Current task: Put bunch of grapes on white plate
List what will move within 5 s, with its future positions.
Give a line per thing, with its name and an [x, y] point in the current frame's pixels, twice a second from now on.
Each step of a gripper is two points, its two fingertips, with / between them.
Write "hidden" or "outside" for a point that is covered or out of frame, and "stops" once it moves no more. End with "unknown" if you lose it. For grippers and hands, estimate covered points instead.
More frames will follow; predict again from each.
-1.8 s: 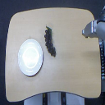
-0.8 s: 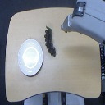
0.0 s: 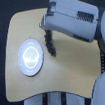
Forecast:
bunch of dark grapes: [50, 42] [50, 42] [50, 42] [50, 42] [50, 42] [50, 42] [50, 42] [51, 43] [51, 43] [51, 42] [51, 40]
robot gripper: [46, 31]/[60, 31] [45, 32]/[59, 33] [44, 34]/[57, 35] [43, 35]/[56, 36] [44, 36]/[56, 37] [45, 37]/[55, 38] [46, 37]/[53, 38] [48, 36]/[53, 37] [49, 35]/[53, 35] [49, 34]/[52, 34] [49, 33]/[52, 33]

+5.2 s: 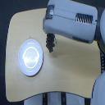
bunch of dark grapes: [51, 40] [50, 41] [44, 50] [34, 57] [26, 62] [24, 61] [23, 61] [25, 60] [27, 59] [29, 56] [30, 55]
robot gripper: [49, 32]/[52, 33] [48, 33]/[51, 33] [42, 42]/[46, 42] [31, 50]/[35, 50] [24, 55]/[27, 55] [22, 55]/[25, 54] [22, 55]/[25, 55] [23, 55]/[26, 54] [23, 54]/[28, 54] [22, 54]/[30, 53] [21, 52]/[33, 51]

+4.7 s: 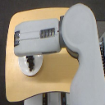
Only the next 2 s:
robot gripper: [22, 53]/[32, 53] [21, 50]/[34, 50] [25, 40]/[39, 41] [29, 30]/[44, 31] [32, 24]/[47, 26]

